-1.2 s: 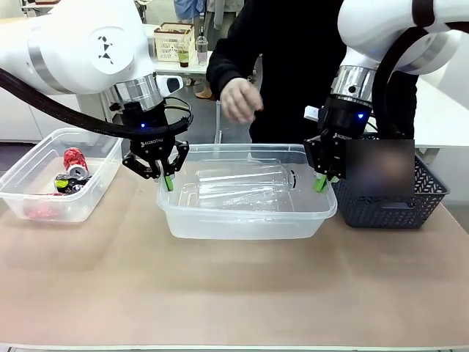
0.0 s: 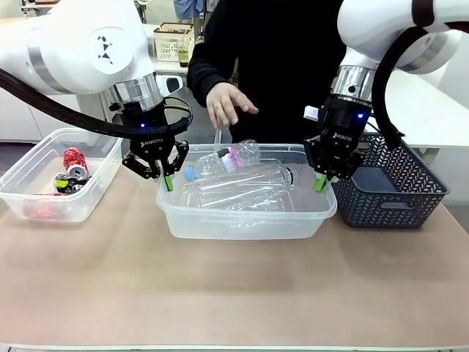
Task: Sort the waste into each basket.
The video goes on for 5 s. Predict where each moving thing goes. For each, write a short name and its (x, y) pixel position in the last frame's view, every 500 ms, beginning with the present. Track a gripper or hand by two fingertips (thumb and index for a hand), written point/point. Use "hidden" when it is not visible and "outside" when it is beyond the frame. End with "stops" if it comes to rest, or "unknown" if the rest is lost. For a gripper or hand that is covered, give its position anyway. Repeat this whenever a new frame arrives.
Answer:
clear plastic bin: (246, 191) (246, 191) (246, 191) (243, 182) (229, 162) stops
small bottle with blue cap and pink label: (224, 161) (215, 166) (213, 167) (211, 161) (203, 144) stops
large clear bottle with black neck ring: (244, 183) (244, 183) (244, 183) (240, 176) (229, 155) (230, 156) (231, 156) (229, 155) stops
crumpled clear plastic bottle: (243, 204) (243, 204) (243, 204) (240, 197) (232, 175) stops
hand on the left: (257, 111)/(235, 122) (210, 106)/(213, 124) (176, 116)/(189, 142) (174, 111)/(188, 150) (176, 118)/(185, 145) (177, 120)/(185, 146) (178, 121)/(186, 146) stops
hand on the right: outside outside (281, 109)/(261, 139) (287, 120)/(277, 153) (280, 120)/(271, 145) stops
robot's left gripper: (171, 189)/(169, 190) (171, 189)/(169, 190) (171, 189)/(169, 190) (169, 183)/(168, 183) (166, 161)/(165, 161) (168, 162)/(166, 162) (169, 161)/(165, 162) (177, 153)/(161, 156) (178, 132)/(144, 141) (176, 140)/(142, 150) (177, 137)/(143, 148)
robot's right gripper: (320, 192)/(317, 191) (320, 192)/(317, 191) (320, 192)/(317, 191) (314, 183)/(311, 182) (293, 160)/(291, 159) (294, 163)/(292, 163) (294, 163)/(292, 163) (310, 152)/(286, 142) (316, 138)/(292, 127) (320, 136)/(293, 125) (320, 135)/(293, 124)

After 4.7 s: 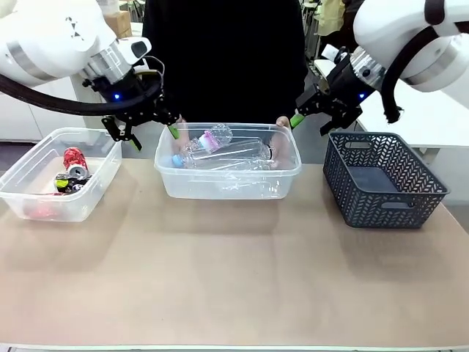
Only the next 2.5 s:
clear plastic bin: (228, 161) (226, 160) (223, 154) (214, 144) (176, 162) (146, 177)
small bottle with blue cap and pink label: (204, 143) (203, 142) (202, 137) (205, 127) (186, 147) (171, 163)
large clear bottle with black neck ring: (228, 153) (226, 153) (225, 147) (222, 139) (187, 158) (159, 174)
crumpled clear plastic bottle: (232, 173) (230, 172) (227, 165) (217, 155) (173, 172) (138, 186)
hand on the left: (181, 121)/(186, 144) (179, 120)/(185, 143) (171, 116)/(177, 139) (160, 104)/(162, 127) (156, 121)/(160, 129) (152, 134)/(158, 131)
hand on the right: (281, 122)/(271, 145) (280, 121)/(270, 145) (278, 118)/(269, 143) (277, 112)/(271, 136) (246, 124)/(240, 143) (221, 134)/(215, 149)
robot's left gripper: (177, 138)/(142, 149) (177, 136)/(143, 148) (160, 87)/(137, 120) (109, 88)/(103, 131) (122, 79)/(113, 122) (120, 79)/(111, 123)
robot's right gripper: (320, 135)/(293, 124) (320, 135)/(293, 123) (348, 113)/(340, 75) (419, 103)/(427, 55) (405, 106)/(412, 58) (408, 106)/(414, 58)

